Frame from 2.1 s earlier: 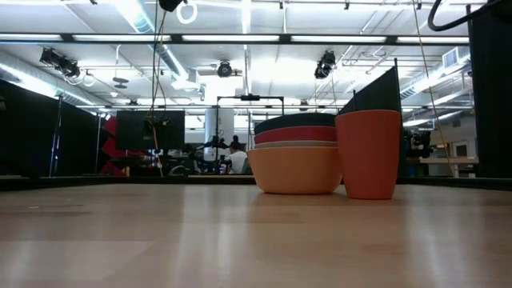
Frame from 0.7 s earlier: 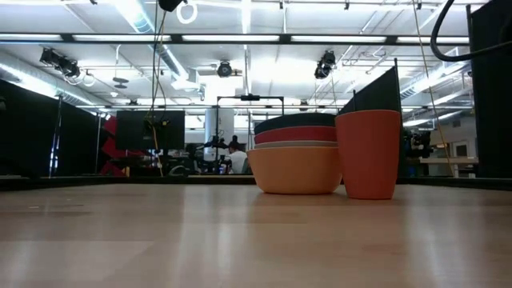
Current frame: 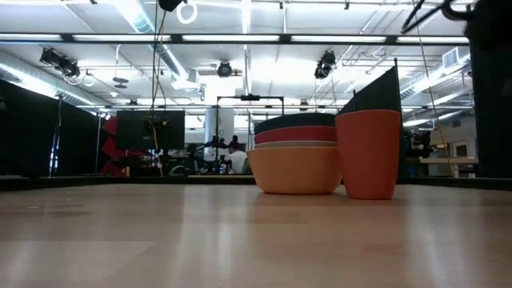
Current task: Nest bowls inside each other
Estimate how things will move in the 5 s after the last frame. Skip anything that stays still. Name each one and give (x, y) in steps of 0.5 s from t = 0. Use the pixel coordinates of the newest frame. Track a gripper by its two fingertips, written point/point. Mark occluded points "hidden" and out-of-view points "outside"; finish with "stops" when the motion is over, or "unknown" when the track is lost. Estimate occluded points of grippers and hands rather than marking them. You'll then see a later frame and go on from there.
pink bowl: hidden (411, 0) (376, 14) (341, 28) (306, 42) (317, 64) (309, 79) hidden hidden hidden hidden
robot's right gripper: outside (415, 24)/(415, 24) (335, 31)/(335, 31) (316, 44)/(316, 44) (314, 68)/(314, 68) (320, 87)/(320, 87) (314, 97)/(314, 97) (316, 121)/(316, 121) (311, 141)/(311, 141) (305, 140)/(306, 142) (303, 136)/(306, 143)

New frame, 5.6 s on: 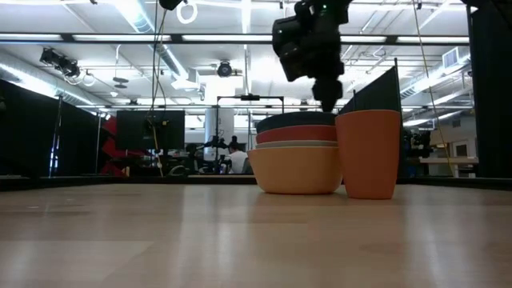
red-orange cup: (369, 154) (369, 154) (369, 154) (369, 154) (369, 154) (360, 150) (384, 167) (433, 167) (480, 165) (494, 164) (509, 163)
robot's right gripper: (316, 104)/(318, 113) (328, 60)/(330, 72) (341, 44)/(346, 59) (369, 65)/(376, 81) (375, 85)/(383, 102) (373, 107)/(381, 121) (381, 111)/(389, 127) (423, 128)/(432, 144) (470, 92)/(483, 121) outside outside

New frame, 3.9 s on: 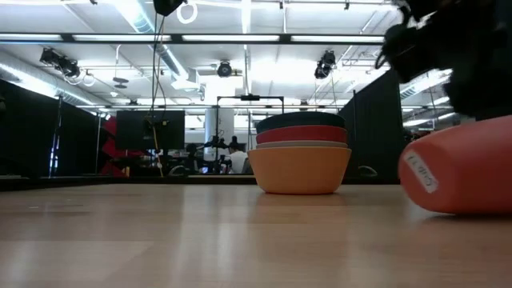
red-orange cup: (477, 165) (491, 164) (506, 163) hidden hidden (509, 147) (493, 160) hidden hidden hidden hidden
robot's right gripper: (454, 101)/(465, 127) outside outside outside outside outside outside outside outside outside outside

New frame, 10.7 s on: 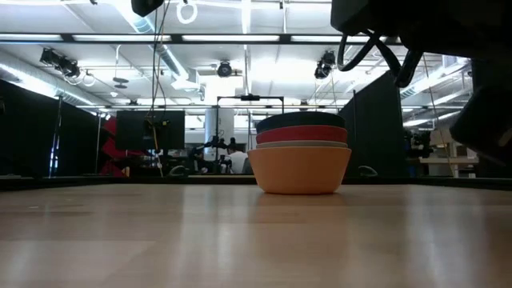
red-orange cup: hidden hidden (475, 134) (422, 142) (380, 140) (375, 144) (386, 153) (386, 156) stops
robot's left gripper: outside outside outside outside outside outside outside outside outside outside (143, 11)/outside
robot's right gripper: outside outside (485, 65)/(485, 65) (404, 105)/(404, 105) (386, 114)/(386, 114) (376, 119)/(376, 119) (392, 136)/(392, 136) (387, 135)/(387, 136) (392, 133)/(389, 138) (387, 98)/(386, 107) (356, 26)/(358, 43)

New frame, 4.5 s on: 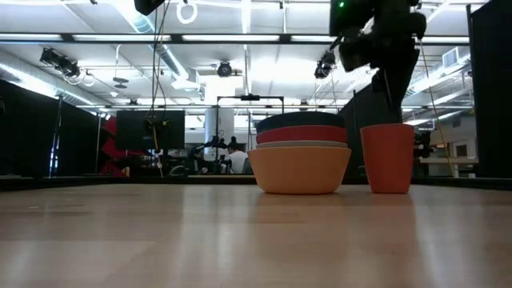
dark teal cup: hidden hidden hidden hidden hidden hidden hidden hidden (175, 8) (195, 33) (183, 66)
robot's left gripper: outside (143, 11)/outside outside outside outside outside outside outside (148, 35)/(148, 35) (188, 49)/(188, 49) (177, 79)/(177, 79)
robot's right gripper: (387, 98)/(386, 107) (356, 26)/(358, 43) (356, 22)/(358, 39) (354, 24)/(357, 41) (353, 27)/(356, 42) (353, 27)/(356, 43) (353, 27)/(356, 40) (354, 28)/(356, 40) (354, 29)/(356, 40) (354, 30)/(356, 39) (354, 34)/(356, 42)

